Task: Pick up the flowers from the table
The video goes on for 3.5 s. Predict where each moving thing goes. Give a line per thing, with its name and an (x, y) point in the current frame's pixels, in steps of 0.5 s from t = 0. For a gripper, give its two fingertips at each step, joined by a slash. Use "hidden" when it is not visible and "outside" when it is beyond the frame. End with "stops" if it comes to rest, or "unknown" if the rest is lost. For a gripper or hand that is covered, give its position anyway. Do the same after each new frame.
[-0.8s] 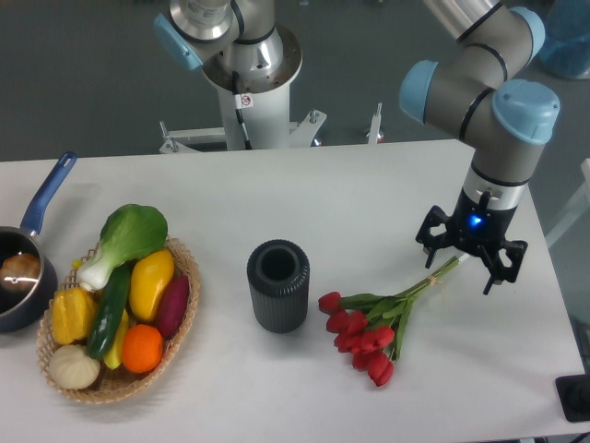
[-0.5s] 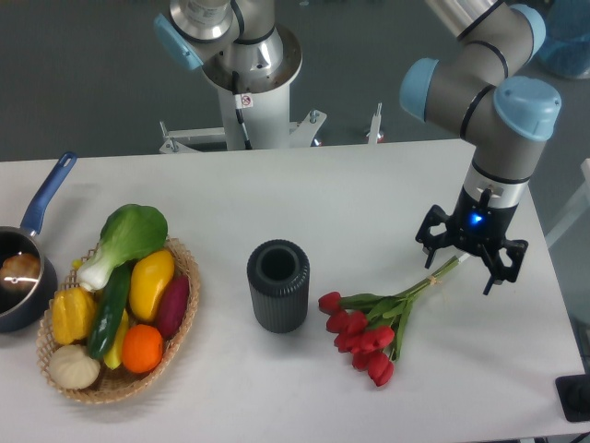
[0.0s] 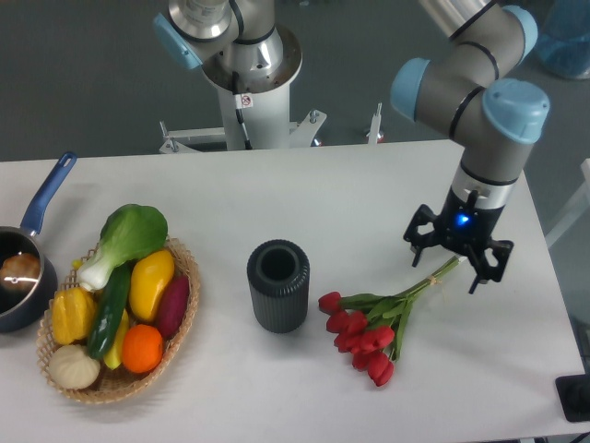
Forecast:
bunch of red tulips: (382, 321) (382, 321) (382, 321) (382, 321) (382, 321) (383, 328) (396, 337) (426, 345)
gripper: (478, 288)/(425, 264) (420, 292)/(373, 267) (432, 292)/(384, 268) (428, 307)/(385, 283) (413, 312)/(377, 290) (405, 312)/(391, 304) (415, 314)/(403, 307) (455, 315)/(448, 312)

